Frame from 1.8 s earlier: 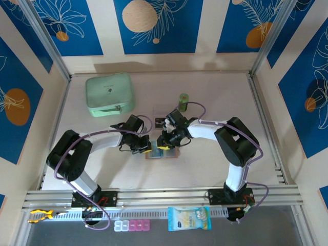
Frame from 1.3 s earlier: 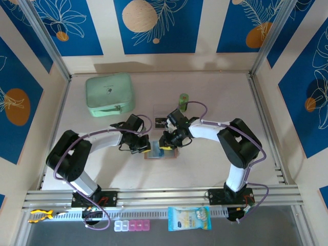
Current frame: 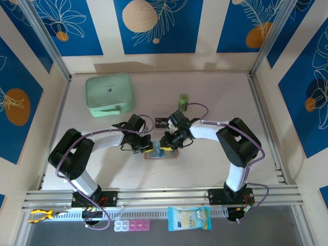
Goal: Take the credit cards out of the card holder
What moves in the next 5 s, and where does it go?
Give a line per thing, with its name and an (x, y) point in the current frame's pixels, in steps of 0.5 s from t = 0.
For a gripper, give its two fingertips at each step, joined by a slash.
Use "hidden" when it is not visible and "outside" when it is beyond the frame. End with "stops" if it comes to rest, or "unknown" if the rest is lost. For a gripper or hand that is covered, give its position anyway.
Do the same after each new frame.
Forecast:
blue credit card: (157, 149) (158, 149) (160, 146) (166, 139) (166, 126) (165, 110) (165, 111) (165, 114) stops
robot's left gripper: (153, 149)/(153, 149) (153, 149)/(153, 149) (153, 149)/(153, 149) (153, 148)/(154, 148) (150, 142)/(151, 142) (143, 141)/(144, 140) (140, 143)/(141, 142) (138, 143)/(140, 142) (138, 144)/(140, 143) (138, 144)/(140, 143) (142, 144)/(143, 143)
robot's right gripper: (165, 143)/(168, 144) (165, 144)/(166, 144) (168, 142)/(169, 142) (174, 137)/(174, 137) (176, 120)/(177, 120) (173, 105)/(173, 104) (173, 106)/(173, 106) (173, 111)/(173, 110) (170, 106)/(171, 104) (167, 107)/(168, 106) (168, 104)/(169, 102)

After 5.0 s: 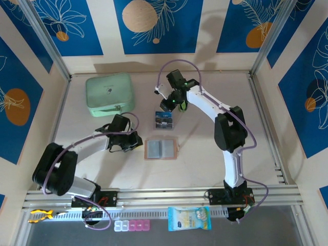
robot's left gripper: (142, 144)/(143, 143) (148, 147)/(148, 147) (148, 147)/(148, 147) (147, 149)/(147, 149) (146, 150)/(146, 150) (146, 146)/(148, 145) (149, 147)/(153, 145) (152, 147)/(155, 145) (154, 146)/(158, 143) (161, 144)/(167, 142) (163, 145)/(170, 142)
robot's right gripper: (168, 104)/(169, 102) (162, 126)/(164, 126) (158, 142)/(162, 143) (156, 144)/(161, 145) (159, 144)/(163, 145) (160, 144)/(164, 145) (161, 145)/(164, 146) (161, 145)/(164, 146) (164, 138)/(167, 139) (175, 132)/(178, 134) (179, 133)/(182, 135)

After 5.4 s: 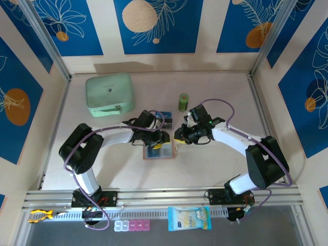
robot's left gripper: (163, 145)/(171, 142) (161, 143)/(168, 140) (147, 146)/(152, 143) (147, 147)/(148, 146) stops
robot's right gripper: (179, 134)/(182, 136) (176, 136)/(179, 138) (163, 139)/(166, 140) (160, 141)/(163, 142) (161, 143)/(163, 144) (159, 141)/(161, 142) (158, 143)/(162, 144) (159, 141)/(163, 141) (158, 141)/(162, 142) (158, 145)/(162, 145) (160, 144)/(164, 145)

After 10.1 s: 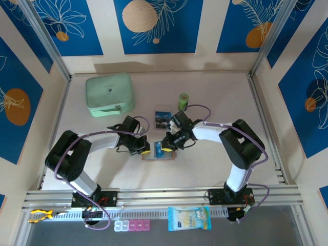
blue credit card: (159, 150) (164, 142) (170, 134) (170, 126) (168, 118) (165, 112) (164, 115) stops
robot's left gripper: (151, 150)/(151, 150) (150, 149)/(151, 148) (146, 149)/(149, 147) (145, 151)/(150, 149) (146, 150)/(150, 148) (144, 149)/(148, 146) (144, 149)/(148, 147) (145, 147)/(147, 147) (145, 151)/(145, 151) stops
robot's right gripper: (165, 144)/(167, 145) (168, 141)/(169, 141) (175, 131)/(175, 131) (179, 115)/(179, 115) (176, 107)/(177, 107) (174, 109)/(174, 108) (174, 109)/(175, 106) (173, 116)/(175, 116) (163, 130)/(164, 130) (158, 140)/(160, 140) (154, 145)/(158, 146)

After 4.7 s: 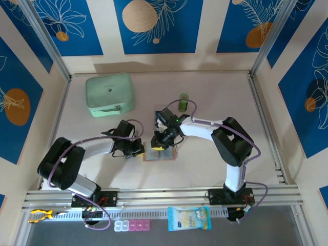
robot's left gripper: (144, 151)/(145, 151) (143, 151)/(144, 151) (143, 151)/(143, 151) (143, 146)/(146, 145) (148, 147)/(152, 145) (151, 148)/(154, 146) (154, 143)/(158, 140) (161, 144)/(168, 140) (164, 145)/(171, 141) (156, 142)/(162, 139) (147, 146)/(151, 144)
robot's right gripper: (156, 143)/(159, 144) (155, 146)/(158, 146) (159, 146)/(162, 146) (159, 146)/(162, 147) (159, 145)/(161, 146) (159, 145)/(162, 146) (164, 137)/(166, 139) (175, 133)/(179, 135) (179, 133)/(182, 135) (170, 137)/(173, 139) (158, 140)/(161, 141)

